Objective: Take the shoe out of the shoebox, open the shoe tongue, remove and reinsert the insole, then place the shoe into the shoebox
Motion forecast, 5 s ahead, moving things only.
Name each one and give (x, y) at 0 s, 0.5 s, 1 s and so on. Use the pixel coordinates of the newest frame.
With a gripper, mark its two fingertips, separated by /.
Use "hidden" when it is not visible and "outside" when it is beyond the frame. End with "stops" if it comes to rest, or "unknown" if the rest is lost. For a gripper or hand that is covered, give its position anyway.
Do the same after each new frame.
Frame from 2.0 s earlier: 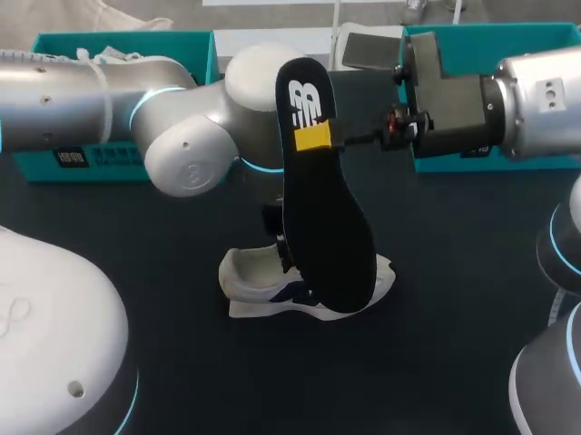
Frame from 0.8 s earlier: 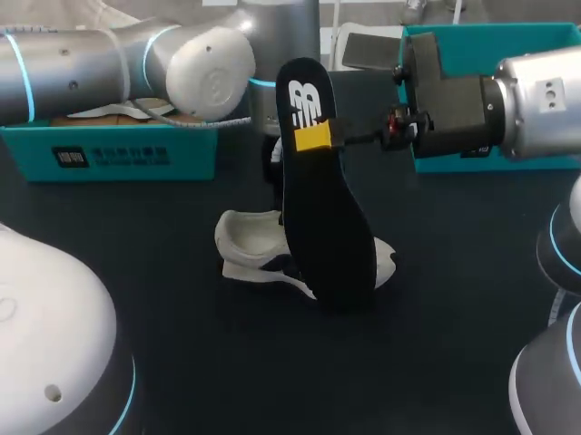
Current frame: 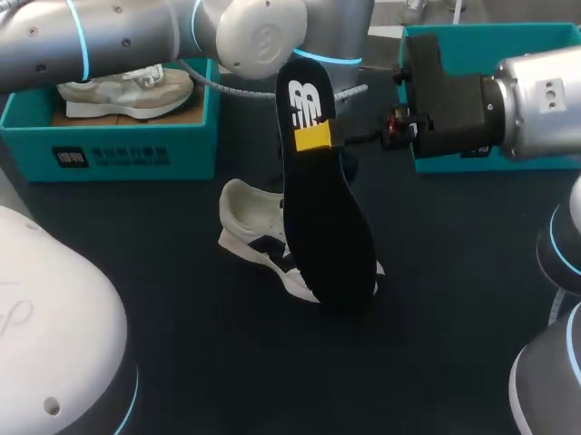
black and blue insole: (325, 193) (325, 193) (325, 193) (325, 193) (325, 193) (325, 193) (331, 185) (362, 152) (389, 152) (383, 154) (379, 146)
white sneaker with black logo: (296, 243) (286, 232) (287, 232) (288, 255) (290, 263) (292, 269) stops
robot's left gripper: (292, 228)/(290, 228) (289, 214)/(287, 214) (298, 221)/(296, 221) (296, 238)/(294, 237) (303, 255)/(298, 254) (339, 211)/(301, 215) (335, 146)/(287, 160) (324, 105)/(275, 128) (291, 92)/(243, 120) (280, 87)/(241, 123) (279, 100)/(247, 138)
robot's right gripper: (296, 147)/(296, 147) (296, 147)/(296, 147) (296, 147)/(296, 147) (296, 147)/(296, 147) (296, 147)/(296, 147) (296, 147)/(296, 147) (296, 147)/(296, 147) (345, 98)/(345, 98) (380, 106)/(380, 107) (373, 110)/(373, 112) (382, 104)/(382, 106)

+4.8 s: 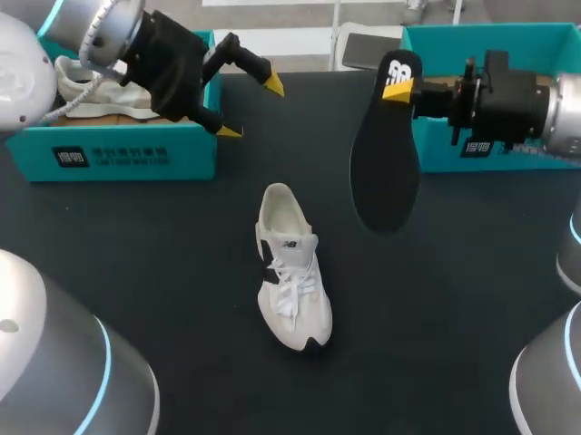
black and blue insole: (386, 147) (368, 146) (347, 143) (326, 141) (310, 140) (299, 141) (288, 142) (283, 142) (280, 142) (277, 141) (277, 133)
robot's left gripper: (280, 96)/(243, 133) (279, 103)/(260, 142) (297, 117)/(291, 157) (318, 125)/(316, 143) (317, 138)/(317, 140) (301, 138)/(301, 141) (291, 140)/(291, 143) (293, 145)/(294, 149) (280, 151)/(279, 155) (279, 148)/(279, 152) (279, 143)/(279, 146)
robot's right gripper: (382, 101)/(382, 102) (367, 102)/(367, 103) (329, 94)/(329, 96) (304, 97)/(304, 99) (301, 97)/(302, 107) (335, 95)/(334, 132) (384, 106)/(382, 146) stops

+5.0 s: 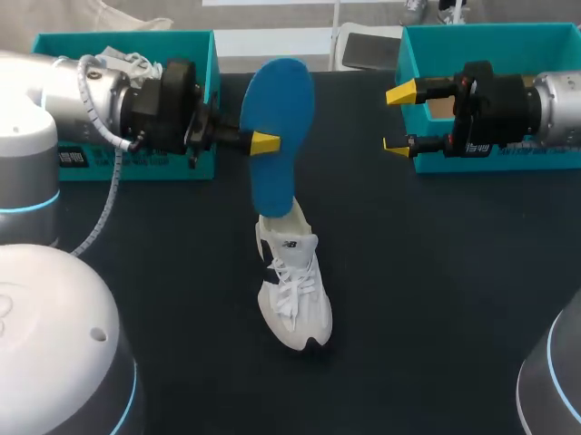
black and blue insole: (277, 133) (283, 147) (286, 158) (289, 165) (296, 164) (297, 168) stops
robot's left gripper: (279, 143)/(279, 146) (286, 151)/(286, 152) (290, 152)/(289, 151) (289, 152)/(288, 150) (298, 147)/(298, 144) (301, 149)/(300, 146) stops
robot's right gripper: (385, 106)/(383, 146) (385, 106)/(383, 146) (385, 106)/(383, 146) (385, 107)/(383, 146) (357, 114)/(375, 149) (330, 128)/(368, 155) (304, 129)/(357, 141) (279, 132)/(340, 132) (275, 132)/(338, 125) (272, 133)/(334, 124) (271, 122)/(334, 121)

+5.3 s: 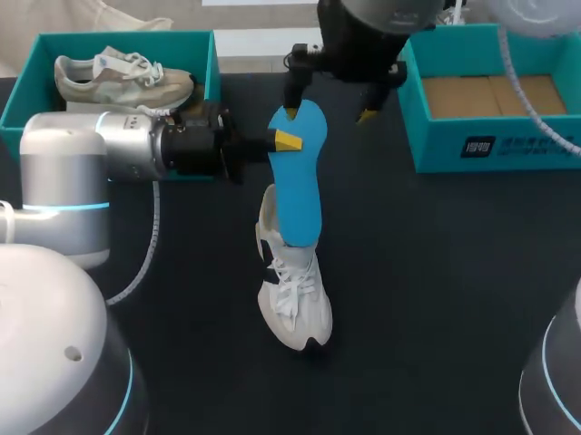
black and blue insole: (298, 170) (298, 170) (298, 170) (298, 170) (298, 170) (298, 162) (298, 138) (295, 113) (290, 101) (288, 106) (280, 133)
robot's left gripper: (301, 151)/(301, 149) (301, 151)/(301, 148) (301, 151)/(301, 148) (301, 151)/(301, 148) (301, 151)/(301, 148) (300, 150)/(300, 148) (303, 137)/(302, 136) (296, 122)/(295, 123) (295, 116)/(294, 119) (294, 121)/(293, 124) (286, 139)/(286, 143)
robot's right gripper: (292, 121)/(352, 122) (316, 118)/(367, 131) (326, 118)/(368, 138) (348, 133)/(371, 160) (359, 134)/(366, 165) stops

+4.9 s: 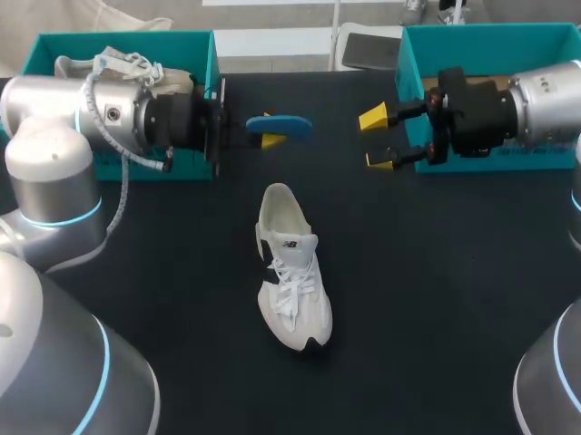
black and blue insole: (281, 127) (279, 131) (278, 129) (279, 137) (281, 137) (301, 139) (319, 136) (321, 135) (325, 128) (326, 104) (316, 91)
robot's left gripper: (288, 135)/(288, 139) (283, 138)/(283, 141) (282, 135)/(282, 138) (282, 140)/(282, 143) (283, 140)/(283, 143) (305, 141)/(305, 143) (325, 136)/(325, 138) (323, 135)/(323, 138) (315, 128)/(315, 143) (268, 123)/(265, 176) (233, 171)/(225, 222)
robot's right gripper: (360, 131)/(366, 163) (360, 131)/(367, 163) (360, 131)/(366, 162) (360, 130)/(366, 162) (352, 131)/(359, 163) (317, 144)/(321, 169) (309, 149)/(311, 164) (308, 155)/(308, 161) (312, 153)/(312, 155) (312, 138)/(313, 138) (304, 128)/(304, 128)

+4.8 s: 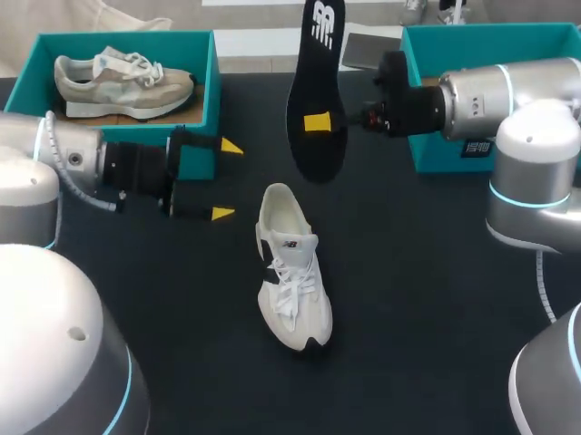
black and blue insole: (318, 88) (313, 97) (295, 113) (275, 129) (274, 140) (279, 152) (278, 172) (279, 193) (282, 200) (282, 200) (282, 212)
robot's left gripper: (241, 157)/(235, 208) (222, 189)/(217, 238) (230, 203)/(230, 250) (243, 205)/(247, 251) (253, 205)/(257, 250) stops
robot's right gripper: (304, 128)/(304, 128) (302, 136)/(302, 135) (283, 153)/(283, 153) (260, 170)/(260, 170) (262, 174)/(261, 174) (269, 186)/(269, 186) (268, 203)/(268, 203) (270, 225)/(270, 225) (272, 234)/(272, 233) (271, 217)/(270, 212) (275, 217)/(274, 217)

